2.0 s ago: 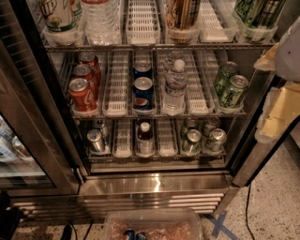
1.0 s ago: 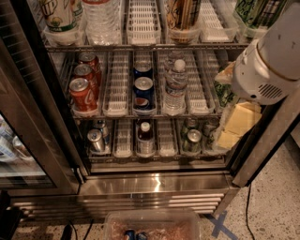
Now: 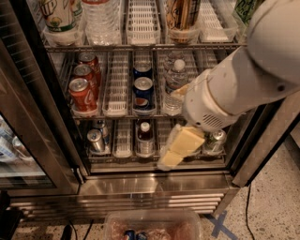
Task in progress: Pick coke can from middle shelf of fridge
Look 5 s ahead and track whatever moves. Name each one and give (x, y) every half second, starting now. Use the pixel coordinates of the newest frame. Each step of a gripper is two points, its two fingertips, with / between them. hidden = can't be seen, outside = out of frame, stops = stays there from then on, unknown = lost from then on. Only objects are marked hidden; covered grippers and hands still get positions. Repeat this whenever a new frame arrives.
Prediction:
robot gripper with yellow fingers: (162, 168)/(172, 95) (132, 174)/(143, 101) (118, 177)/(132, 105) (108, 177)/(128, 106) (91, 175)/(120, 105) (85, 172)/(116, 103) (80, 170)/(112, 101) (75, 165)/(111, 99) (71, 161)/(111, 97) (68, 157)/(111, 96) (67, 152)/(112, 95)

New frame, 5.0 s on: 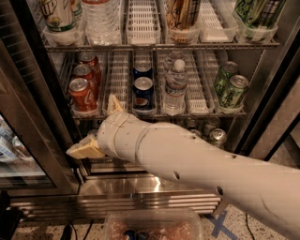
robot gripper with yellow fingers: (67, 152)/(112, 95) (61, 149)/(109, 96) (55, 145)/(106, 97) (51, 141)/(104, 97) (51, 134)/(107, 94) (52, 127)/(109, 90) (51, 120)/(109, 87) (54, 113)/(107, 87) (66, 102)/(101, 88) (65, 103)/(99, 90) (63, 105)/(97, 92)

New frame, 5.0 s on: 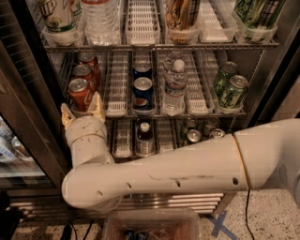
robot gripper with yellow fingers: (63, 105)/(97, 92) (62, 104)/(95, 93) (63, 103)/(95, 93) (65, 101)/(96, 92) (67, 99)/(97, 91) (69, 97)/(100, 89) (71, 97)/(97, 90) (71, 97)/(96, 90) (71, 97)/(95, 90) (70, 96)/(95, 89) (68, 93)/(94, 86)

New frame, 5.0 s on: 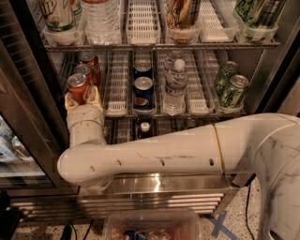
red coke can: (81, 91) (83, 89) (87, 88) (86, 90) (88, 98) (92, 107) (96, 112) (96, 110) (97, 108) (103, 109) (110, 109)
red coke can: (86, 81) (86, 81) hidden hidden hidden (82, 96) stops
red coke can: (90, 68) (90, 69) (89, 73) (88, 75) (88, 78) (87, 80) stops
robot gripper with yellow fingers: (68, 93)/(94, 86) (70, 91)/(97, 84) (74, 91)/(102, 83) (72, 96)/(100, 86) (73, 104)/(102, 93) (76, 114)/(105, 101) (79, 120)/(109, 104) (79, 118)/(109, 102) (80, 116)/(108, 101) (87, 115)/(108, 101) (93, 115)/(109, 100)

